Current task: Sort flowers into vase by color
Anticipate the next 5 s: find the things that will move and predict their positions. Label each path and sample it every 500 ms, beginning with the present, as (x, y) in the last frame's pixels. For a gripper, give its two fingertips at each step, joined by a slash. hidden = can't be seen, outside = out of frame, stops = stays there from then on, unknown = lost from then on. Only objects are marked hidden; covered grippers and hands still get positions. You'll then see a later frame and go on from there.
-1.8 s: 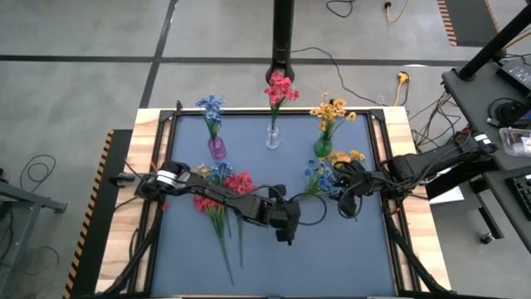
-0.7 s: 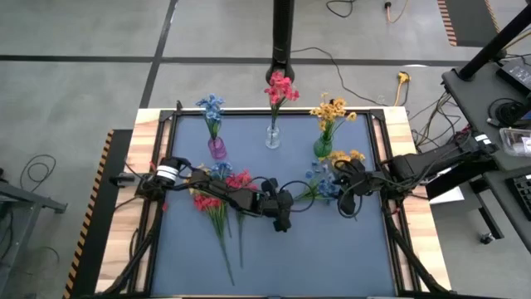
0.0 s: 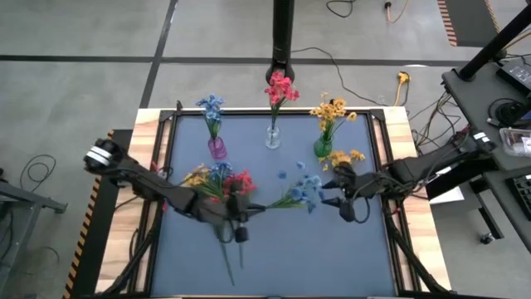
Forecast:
blue flower bunch: (290, 192) (263, 178) (267, 182) (275, 182) (274, 185) (267, 188) (268, 189) (268, 189) (264, 184) (253, 170) (232, 153)
robot's left gripper: (264, 209)/(264, 209) (252, 193)/(252, 193) (256, 197)/(256, 197) (261, 196)/(261, 197) (261, 190)/(261, 197) (266, 184)/(269, 201) (280, 186)/(283, 201) (282, 192)/(282, 193) (280, 187)/(280, 188) (273, 174)/(273, 175) (250, 154)/(251, 154)
robot's right gripper: (321, 201)/(321, 189) (291, 207)/(291, 193) (272, 203)/(273, 188) (261, 200)/(262, 189) (262, 195)/(262, 194) (271, 194)/(271, 193) (271, 194)/(271, 193) (271, 197)/(272, 190) (279, 200)/(281, 186) (293, 204)/(294, 185) (297, 205)/(299, 186)

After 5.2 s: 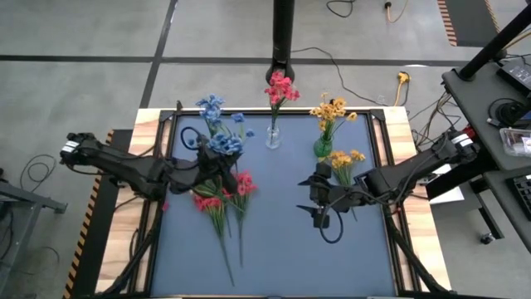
blue flower bunch: (222, 146) (212, 140) (194, 121) (194, 119) (194, 118) (197, 119) (196, 120) (195, 123) stops
robot's left gripper: (242, 150)/(242, 151) (228, 143)/(228, 144) (212, 120)/(213, 121) (211, 116)/(211, 116) (210, 115)/(210, 115) (211, 117)/(212, 117) (211, 119)/(212, 119) (211, 122)/(212, 122) stops

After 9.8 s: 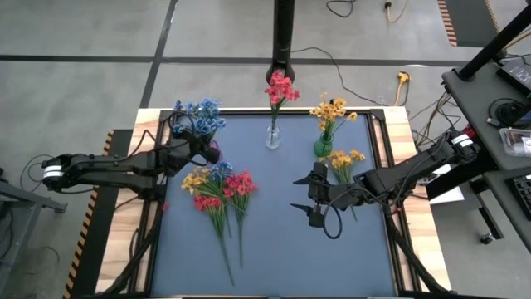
robot's left gripper: (211, 129)/(211, 129) (210, 128)/(211, 129) (207, 126)/(214, 131) (205, 126)/(216, 133) (204, 126)/(216, 134) (205, 128)/(217, 136) (201, 133)/(213, 142) (200, 136)/(211, 144) (196, 151)/(207, 160) (198, 160)/(208, 171) (206, 165)/(214, 180)
robot's right gripper: (291, 203)/(293, 184) (291, 203)/(293, 184) (291, 203)/(293, 184) (291, 203)/(293, 184) (291, 203)/(293, 184) (291, 203)/(293, 184) (291, 203)/(293, 184) (291, 203)/(293, 184) (295, 203)/(300, 186) (328, 199)/(340, 189) (336, 188)/(350, 181)

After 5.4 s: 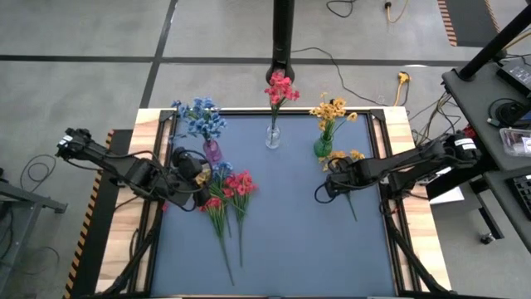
yellow flower bunch: (343, 175) (336, 185) (333, 189) (333, 189) (333, 189) (331, 188) (330, 188) (328, 188) (324, 190) (324, 192) (317, 145)
robot's right gripper: (336, 184)/(350, 179) (326, 198)/(336, 193) (329, 207)/(338, 201) (328, 206)/(337, 200) (328, 206)/(337, 200) (321, 205)/(330, 199) (324, 198)/(333, 193) (323, 198)/(333, 193) (322, 198)/(327, 195) (327, 200)/(328, 200) (314, 156)/(314, 155)

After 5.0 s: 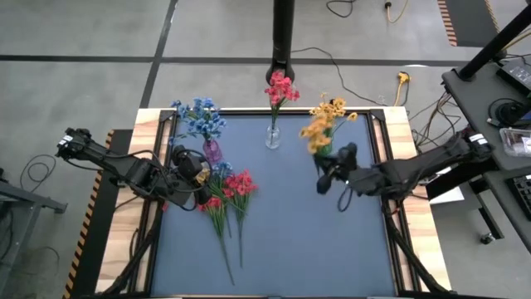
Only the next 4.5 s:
yellow flower bunch: (317, 145) (343, 120) (351, 107) (347, 108) (343, 114) (342, 115) (342, 115) (342, 119) (344, 121) (342, 125)
robot's right gripper: (314, 156)/(314, 155) (337, 122)/(338, 121) (340, 110)/(341, 110) (334, 114)/(335, 113) (333, 119)/(334, 119) (333, 121)/(334, 121) (333, 121)/(334, 121) (330, 124)/(335, 122) (325, 133)/(335, 128) (319, 141)/(332, 134)

